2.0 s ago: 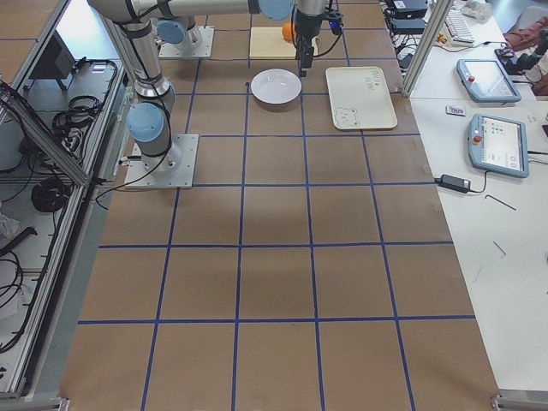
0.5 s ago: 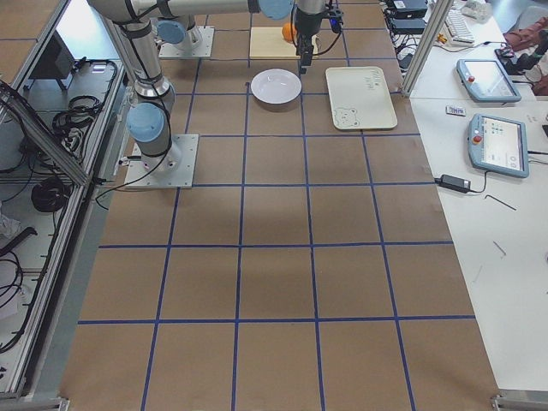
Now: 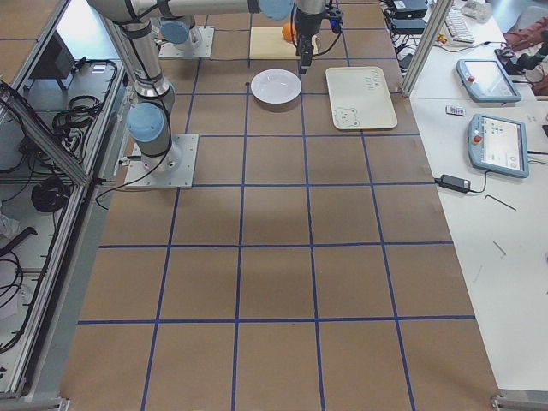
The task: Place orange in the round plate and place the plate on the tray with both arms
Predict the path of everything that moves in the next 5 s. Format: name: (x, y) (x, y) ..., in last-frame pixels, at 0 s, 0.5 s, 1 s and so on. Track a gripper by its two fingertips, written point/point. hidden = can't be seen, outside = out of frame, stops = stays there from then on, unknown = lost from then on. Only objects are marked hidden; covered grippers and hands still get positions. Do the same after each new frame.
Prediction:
orange: (289, 33) (289, 33) (289, 33) (289, 33) (291, 40) (292, 47) (283, 63) (275, 78) stops
left gripper: outside outside outside (283, 33)/(296, 33) (285, 41)/(297, 40) (287, 48)/(298, 46) (278, 65)/(289, 61) (269, 80)/(280, 74) outside outside outside
right gripper: (302, 74)/(306, 67) (302, 74)/(306, 67) (302, 75)/(306, 67) (302, 75)/(306, 68) (301, 75)/(305, 68) (301, 75)/(304, 68) (301, 74)/(305, 67) (303, 74)/(306, 67) (305, 75)/(309, 68) (307, 76)/(311, 70) (306, 85)/(309, 77)

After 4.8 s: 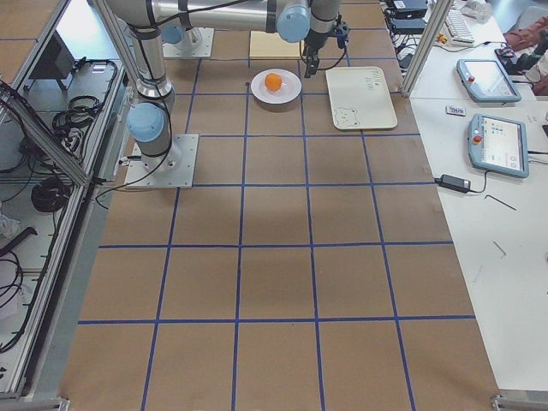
white round plate: (276, 86) (276, 86) (276, 86) (276, 86) (276, 86) (276, 86) (276, 84) (279, 82) (296, 74) (314, 67) (341, 72)
right gripper: (308, 77)/(313, 70) (303, 93)/(304, 85) (298, 107)/(297, 98) (293, 107)/(293, 99) (289, 106)/(289, 100) (287, 106)/(286, 100) (287, 105)/(286, 100) (290, 103)/(290, 99) (309, 95)/(307, 91) (327, 88)/(325, 83) (349, 95)/(348, 90)

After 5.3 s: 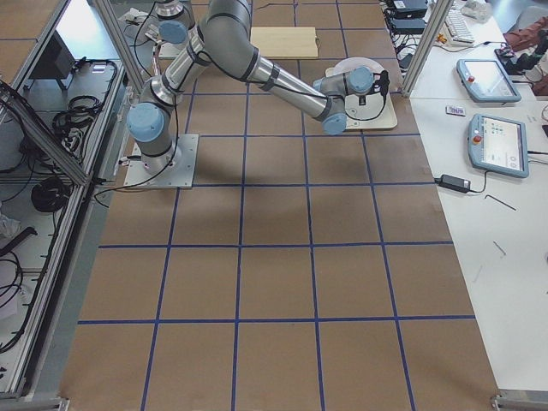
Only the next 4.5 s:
white round plate: (357, 74) (357, 82) (357, 88) stops
right gripper: (362, 99)/(361, 94) (361, 106)/(360, 100) (361, 111)/(360, 105) (362, 110)/(362, 102) (360, 107)/(360, 97) (340, 94)/(343, 86) (319, 85)/(323, 77) (309, 79)/(312, 72) (301, 75)/(304, 68) (296, 73)/(299, 66)

